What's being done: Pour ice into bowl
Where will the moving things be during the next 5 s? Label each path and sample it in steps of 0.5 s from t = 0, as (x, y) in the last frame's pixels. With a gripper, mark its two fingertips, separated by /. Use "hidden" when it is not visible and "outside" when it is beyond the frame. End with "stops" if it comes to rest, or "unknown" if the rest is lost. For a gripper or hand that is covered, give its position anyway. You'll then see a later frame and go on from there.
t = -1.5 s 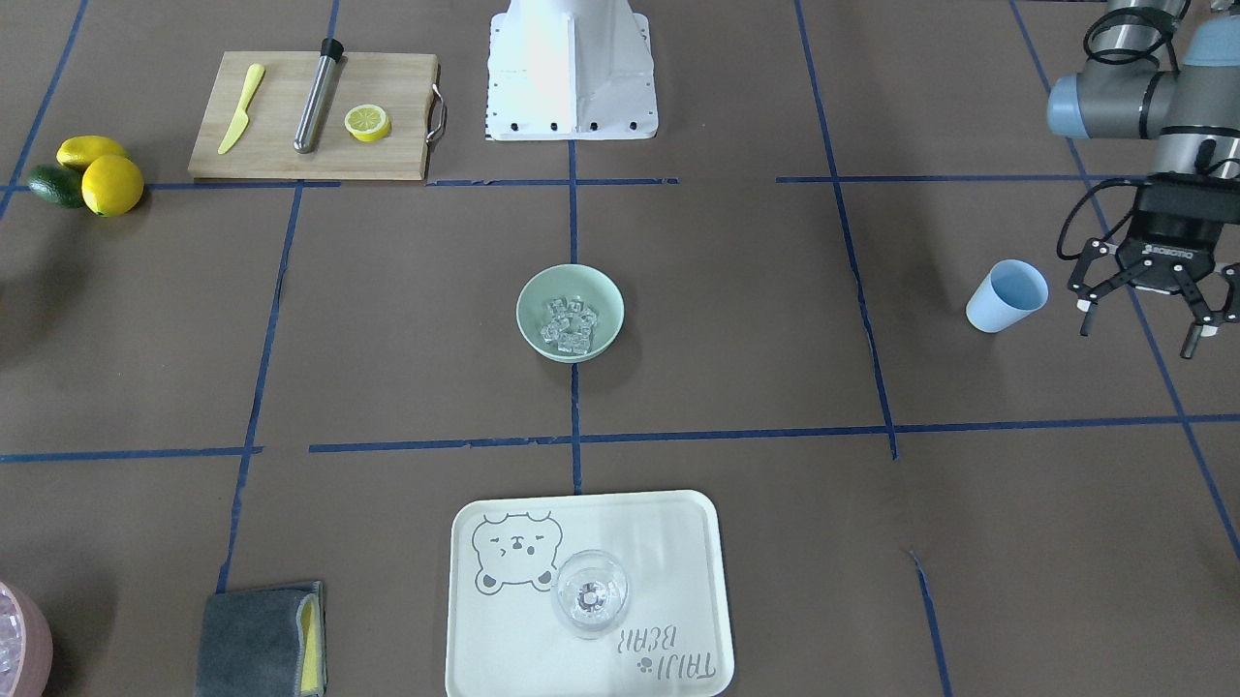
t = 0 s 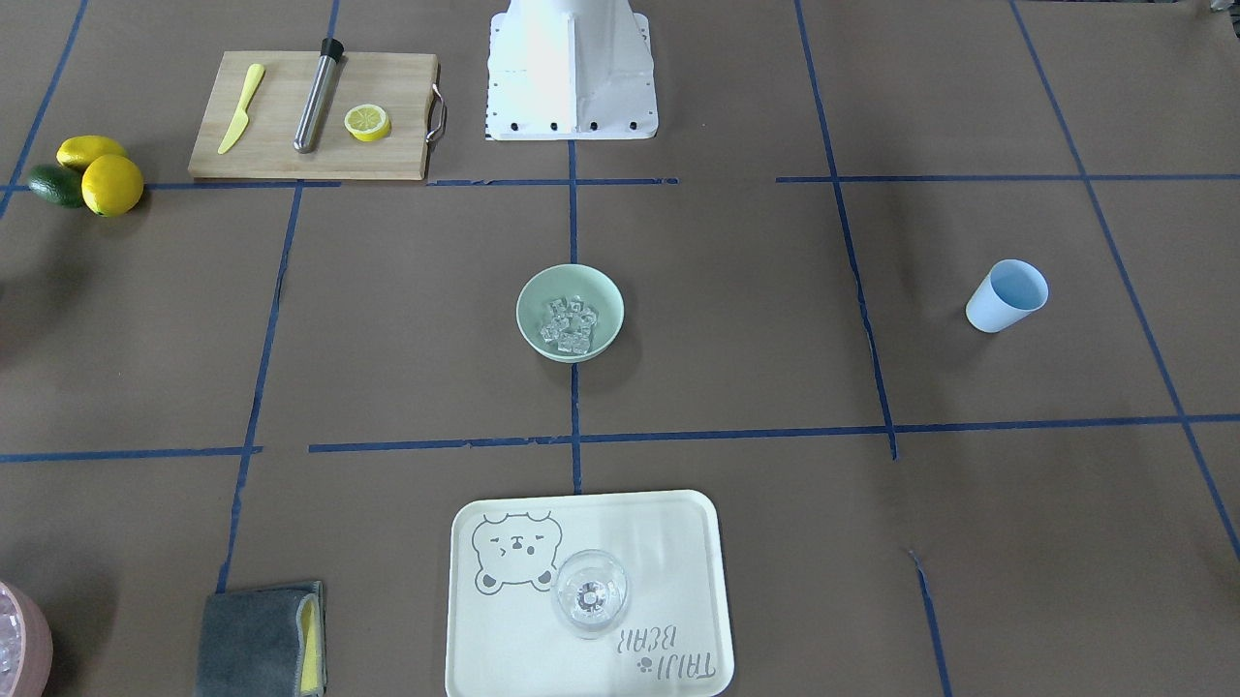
green bowl with ice: (570, 314) (570, 314) (570, 314) (570, 314) (570, 314) (570, 314) (571, 312) (573, 309) (575, 307) (532, 292) (438, 289)
robot's right gripper: outside (7, 271)/outside (268, 275)/(188, 298) (449, 275)/(372, 285) (532, 318)/(460, 318) (545, 330)/(483, 329) (537, 328)/(502, 327) (537, 325)/(510, 325) (526, 315)/(523, 315) (493, 294)/(490, 295) (368, 317)/(365, 317)

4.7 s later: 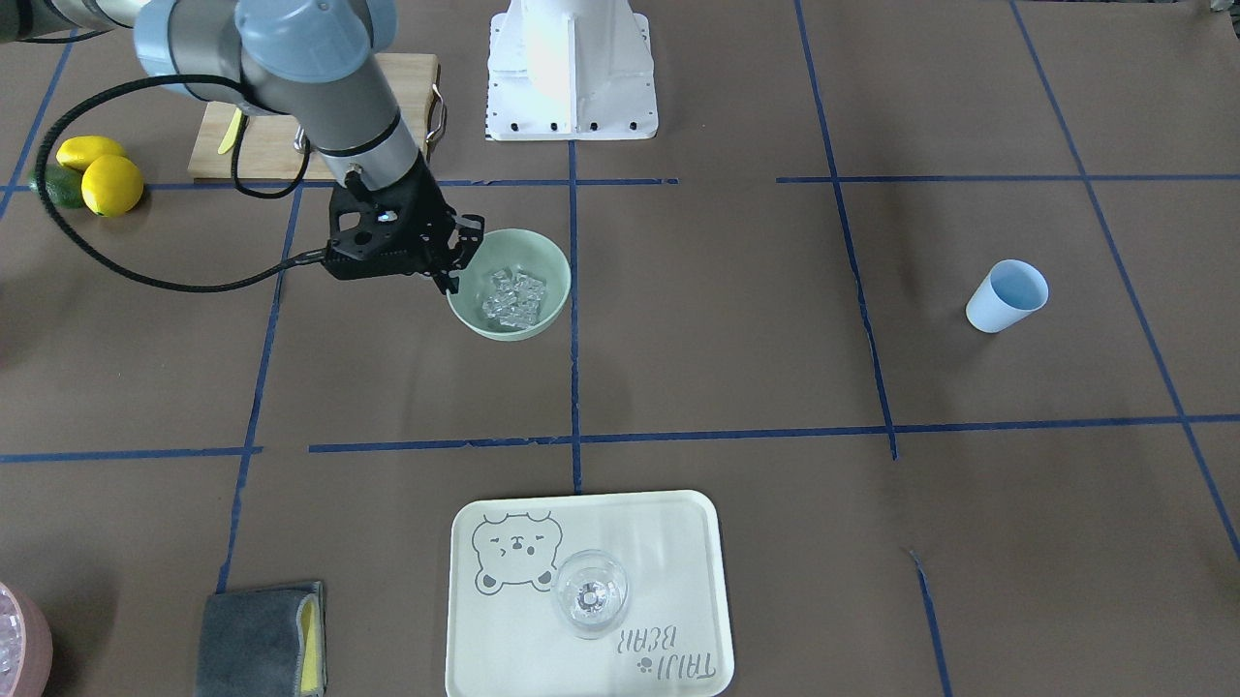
green bowl with ice: (510, 285) (394, 292) (279, 299) (214, 306) (198, 313) stops
robot's right gripper: (458, 296)/(454, 296) (305, 323)/(302, 324) (200, 314)/(197, 315) (159, 318)/(157, 318) (152, 324)/(138, 326) (133, 325)/(76, 333) (8, 316)/outside outside outside outside outside

